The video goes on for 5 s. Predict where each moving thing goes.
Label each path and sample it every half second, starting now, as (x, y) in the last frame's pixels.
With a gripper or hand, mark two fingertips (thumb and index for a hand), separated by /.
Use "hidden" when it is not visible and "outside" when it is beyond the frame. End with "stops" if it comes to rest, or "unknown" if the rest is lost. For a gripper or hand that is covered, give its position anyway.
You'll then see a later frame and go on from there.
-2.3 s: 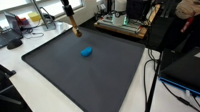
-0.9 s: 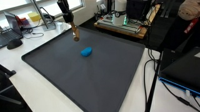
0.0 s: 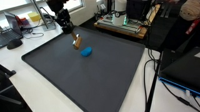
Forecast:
wooden hand roller: (76, 40) (76, 43) (75, 44) (75, 45) (73, 46) (71, 47) (71, 45) (73, 42) (76, 39) (79, 38) (82, 39)
human hand: outside (162, 2)/(166, 5) (157, 4)/(159, 9) (155, 7)/(156, 12) outside outside outside outside outside outside outside
gripper: (70, 27)/(68, 30) (70, 30)/(68, 34) (69, 32)/(66, 35) (67, 33)/(65, 36) (66, 35)/(64, 39) (64, 35)/(62, 39) (63, 33)/(61, 38) (67, 29)/(64, 34) (72, 25)/(69, 30) (78, 24)/(75, 29) (84, 24)/(81, 29)

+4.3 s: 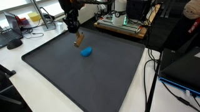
wooden hand roller: (78, 38) (81, 39) (83, 39) (84, 41) (85, 42) (85, 41) (84, 40) (83, 40) (83, 41) (80, 42) (80, 44)
gripper: (76, 24)/(73, 29) (82, 24)/(79, 28) (87, 25)/(84, 29) (93, 27)/(90, 31) (95, 32)/(91, 36) (95, 29)/(92, 33) (91, 24)/(89, 30) (85, 24)/(85, 30) (80, 24)/(82, 30) (74, 25)/(78, 31) (70, 27)/(75, 31)

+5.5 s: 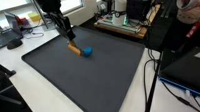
wooden hand roller: (75, 48) (74, 49) (72, 48) (71, 48) (71, 48) (71, 46) (74, 41) (81, 38) (81, 39) (83, 42) (83, 45)
human hand: (184, 2)/(185, 10) (174, 3)/(175, 12) (167, 2)/(166, 12) outside outside outside outside outside outside outside outside
gripper: (64, 32)/(69, 35) (62, 34)/(67, 36) (60, 35)/(63, 35) (59, 36)/(61, 35) (62, 38)/(63, 37) (60, 33)/(61, 34) (68, 26)/(69, 27) (76, 22)/(75, 24) (76, 22)/(75, 25) (79, 27)/(78, 30) (79, 30)/(77, 34)

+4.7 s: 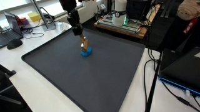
wooden hand roller: (84, 43) (83, 46) (82, 48) (82, 48) (82, 48) (81, 49) (81, 49) (80, 49) (80, 49) (79, 50) (78, 50)
human hand: outside outside outside outside outside outside outside (177, 0)/(181, 3) (175, 0)/(179, 4) (172, 1)/(176, 4) (171, 1)/(174, 5)
gripper: (79, 28)/(78, 31) (79, 31)/(77, 35) (78, 34)/(75, 37) (78, 35)/(75, 39) (77, 36)/(74, 40) (76, 36)/(73, 40) (75, 36)/(72, 40) (74, 36)/(71, 40) (74, 36)/(71, 40) stops

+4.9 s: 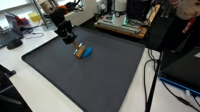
wooden hand roller: (79, 50) (77, 50) (71, 49) (64, 49) (65, 49) (67, 45) (69, 43) (73, 42) (76, 44) (78, 48) (79, 50)
gripper: (73, 37)/(69, 40) (71, 37)/(68, 41) (62, 36)/(59, 40) (61, 36)/(58, 40) (63, 36)/(60, 40) (64, 33)/(61, 37) (65, 30)/(62, 35) (67, 28)/(65, 33) (70, 29)/(71, 34) (71, 31)/(73, 37) (71, 35)/(75, 40)

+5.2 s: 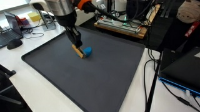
wooden hand roller: (78, 51) (77, 51) (76, 51) (73, 48) (69, 43) (68, 41) (70, 42) (73, 42) (76, 42) stops
gripper: (72, 36)/(76, 42) (70, 36)/(75, 42) (67, 36)/(72, 40) (62, 32)/(64, 36) (60, 27)/(59, 30) (61, 27)/(57, 30) (65, 29)/(60, 32) (68, 29)/(63, 32) (72, 29)/(68, 32) stops

